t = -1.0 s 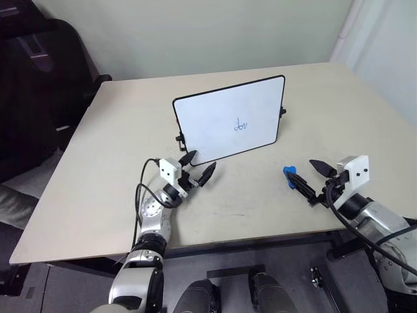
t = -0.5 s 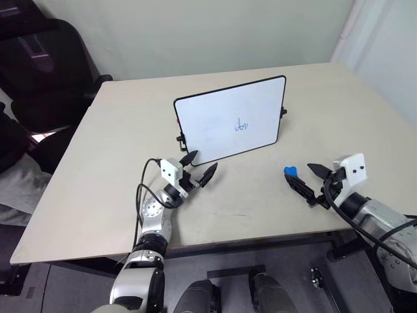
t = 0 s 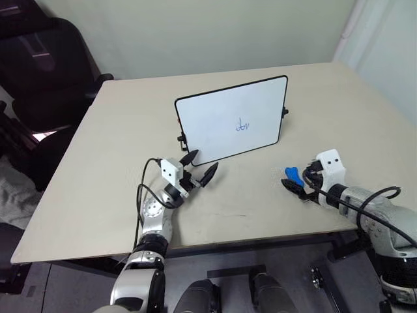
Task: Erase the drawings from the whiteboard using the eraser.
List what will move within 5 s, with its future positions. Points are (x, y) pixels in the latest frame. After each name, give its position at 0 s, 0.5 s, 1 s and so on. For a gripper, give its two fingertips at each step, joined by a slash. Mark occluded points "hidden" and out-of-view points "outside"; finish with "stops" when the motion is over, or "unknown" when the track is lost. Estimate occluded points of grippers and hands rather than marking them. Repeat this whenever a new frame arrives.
blue bone-shaped eraser: (295, 177) (295, 177) (292, 168) (285, 146) (242, 123) (236, 121) (233, 131) (233, 134) (239, 132) (235, 130) (233, 130)
left gripper: (199, 149)/(218, 162) (196, 149)/(216, 161) (194, 149)/(215, 162) (194, 151)/(214, 162) (194, 149)/(213, 160) (188, 147)/(209, 160) stops
right gripper: (281, 180)/(304, 171) (285, 181)/(302, 175) (285, 174)/(299, 168) (281, 152)/(293, 149) (239, 131)/(250, 127) (234, 130)/(244, 125) (230, 139)/(241, 133) (230, 141)/(241, 136) (235, 139)/(246, 134) (232, 138)/(243, 132) (232, 139)/(241, 132)

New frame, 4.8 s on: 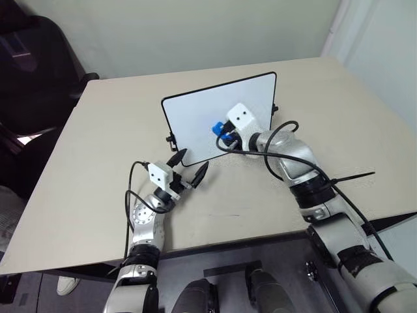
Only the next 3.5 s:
blue bone-shaped eraser: (223, 132) (249, 127) (239, 131) (243, 133) (238, 127) (244, 135) (273, 157) (291, 174)
right gripper: (222, 140)/(231, 134) (246, 137)/(256, 129) (237, 140)/(247, 133) (242, 143)/(251, 135) (237, 137)/(247, 129) (244, 144)/(253, 136) (272, 167)/(281, 159) (284, 168)/(302, 160)

